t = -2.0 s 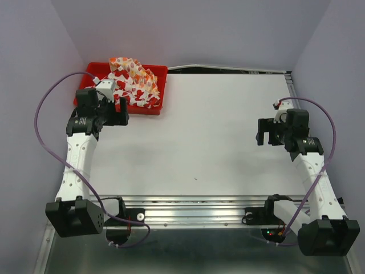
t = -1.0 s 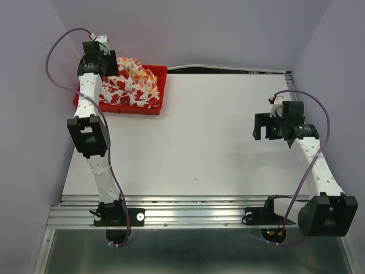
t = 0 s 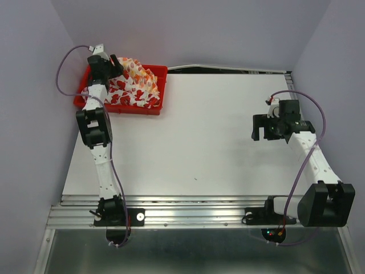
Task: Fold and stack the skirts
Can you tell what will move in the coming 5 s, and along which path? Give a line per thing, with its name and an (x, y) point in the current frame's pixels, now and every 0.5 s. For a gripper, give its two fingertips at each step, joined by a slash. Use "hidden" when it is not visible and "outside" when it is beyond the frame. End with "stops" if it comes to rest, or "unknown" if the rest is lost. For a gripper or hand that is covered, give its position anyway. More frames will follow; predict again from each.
white skirt with red poppies: (124, 91) (124, 90) (122, 87) (116, 75) (170, 103) (201, 135) (205, 139) (205, 139) (205, 139) (205, 139) (200, 136)
robot's left gripper: (112, 70)/(122, 67) (120, 77)/(124, 75) (108, 60)/(108, 60) (108, 32)/(108, 32) (176, 63)/(176, 63) (217, 115)/(217, 115) (209, 101)/(220, 111) (176, 116)/(186, 120) (177, 123)/(188, 126) (181, 124)/(182, 124) (177, 116)/(177, 116)
robot's right gripper: (252, 136)/(271, 135) (252, 138)/(271, 137) (252, 136)/(270, 134) (253, 122)/(272, 118) (254, 118)/(273, 113) (255, 126)/(274, 122) (244, 129)/(260, 127) (235, 117)/(247, 121) (226, 107)/(236, 113) (225, 111)/(228, 113) (234, 94)/(234, 94)

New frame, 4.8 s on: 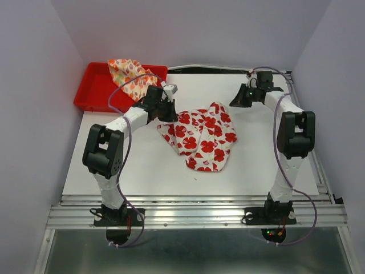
white skirt with red poppies: (201, 136) (198, 135) (197, 135) (196, 136) (200, 119) (206, 108) (210, 125) (214, 146) (213, 139) (210, 141) (211, 145)
robot's left gripper: (178, 119)/(178, 119) (177, 115)/(177, 115) (177, 117)/(177, 117) (178, 117)/(178, 117) (175, 105)/(175, 105) (161, 81)/(161, 81) (157, 109)/(157, 109) (170, 114)/(170, 114) (189, 95)/(191, 96) (173, 92)/(188, 100) (178, 124)/(189, 134)
robot's right gripper: (230, 105)/(230, 105) (227, 100)/(236, 103) (220, 107)/(228, 110) (219, 109)/(219, 109) (236, 86)/(236, 86) (262, 72)/(262, 72) (280, 89)/(280, 89) (267, 107)/(267, 107) (262, 114)/(262, 114) (263, 122)/(263, 122) (254, 134)/(268, 130)

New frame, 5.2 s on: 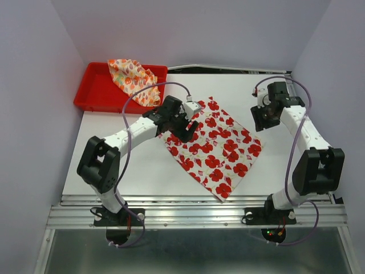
white skirt with red poppies: (212, 147) (212, 147) (208, 149) (207, 150) (208, 150) (204, 150) stops
robot's left gripper: (181, 129)/(192, 138) (184, 131)/(193, 140) (181, 117)/(191, 125) (178, 129)/(187, 137) (182, 128)/(190, 135) (191, 118)/(199, 125) (190, 124)/(198, 133) (186, 86)/(194, 98) (178, 88)/(185, 99) (179, 99)/(184, 109) (178, 99)/(182, 107)
robot's right gripper: (257, 130)/(265, 127) (255, 141)/(256, 141) (247, 163)/(248, 162) (244, 142)/(245, 142) (252, 152)/(253, 151) (240, 169)/(241, 168) (232, 139)/(235, 137) (232, 110)/(235, 107) (237, 113)/(241, 109) (237, 117)/(239, 114) (238, 116)/(238, 116)

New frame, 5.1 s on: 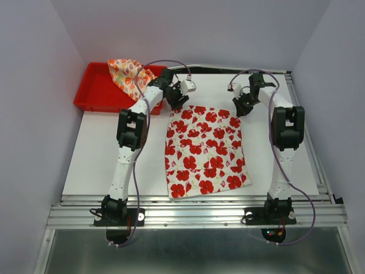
white skirt with red poppies: (205, 151) (205, 151) (204, 146) (205, 128) (205, 136) (206, 140) (206, 141) (206, 145) (206, 146) (206, 148) (206, 152)
robot's left gripper: (178, 100)/(181, 108) (179, 105)/(179, 105) (178, 99)/(178, 99) (177, 81)/(177, 81) (177, 103)/(177, 103) (175, 138)/(175, 138) (175, 127)/(175, 127) (173, 149)/(173, 149) (174, 147)/(174, 147) (172, 149)/(172, 149) (169, 145)/(173, 156)
robot's right gripper: (238, 116)/(238, 116) (238, 114)/(238, 114) (239, 111)/(239, 111) (243, 93)/(243, 93) (245, 118)/(245, 118) (243, 142)/(243, 142) (245, 126)/(245, 126) (245, 153)/(245, 153) (244, 146)/(244, 146) (244, 157)/(244, 157) (239, 148)/(246, 137)

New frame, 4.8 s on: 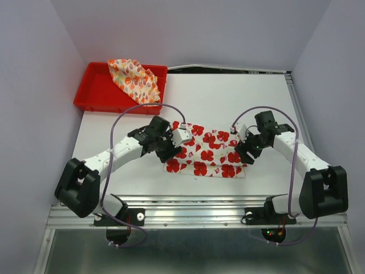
white skirt with red poppies: (205, 152) (206, 152) (204, 150) (203, 146) (202, 141) stops
robot's left gripper: (168, 149)/(173, 159) (177, 149)/(180, 158) (185, 152)/(188, 162) (189, 152)/(191, 161) (207, 137)/(211, 144) (219, 137)/(222, 142) (223, 138)/(227, 144) (223, 144)/(225, 149) (224, 148)/(224, 148) (229, 151)/(229, 151) (225, 155)/(225, 155)
robot's right gripper: (241, 162)/(247, 151) (235, 136)/(240, 130) (233, 150)/(239, 148) (227, 134)/(232, 133) (245, 115)/(251, 116) (238, 149)/(238, 149) stops

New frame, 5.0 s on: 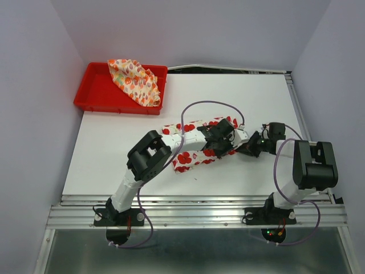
robot's left gripper: (225, 155)/(225, 155) (224, 154)/(225, 155) (225, 155)/(225, 155) (226, 154)/(226, 154) (228, 152)/(228, 152) (226, 160)/(226, 160) (227, 161)/(227, 161) (225, 159)/(227, 162) (213, 116)/(215, 117) (201, 128)/(202, 128) (189, 130)/(190, 131)
robot's right gripper: (237, 149)/(237, 149) (240, 141)/(240, 142) (246, 137)/(252, 140) (242, 137)/(248, 143) (240, 138)/(246, 144) (240, 138)/(245, 144) (242, 127)/(244, 129) (236, 147)/(237, 148) (238, 146)/(239, 147) (241, 142)/(242, 143) (242, 140)/(243, 141)

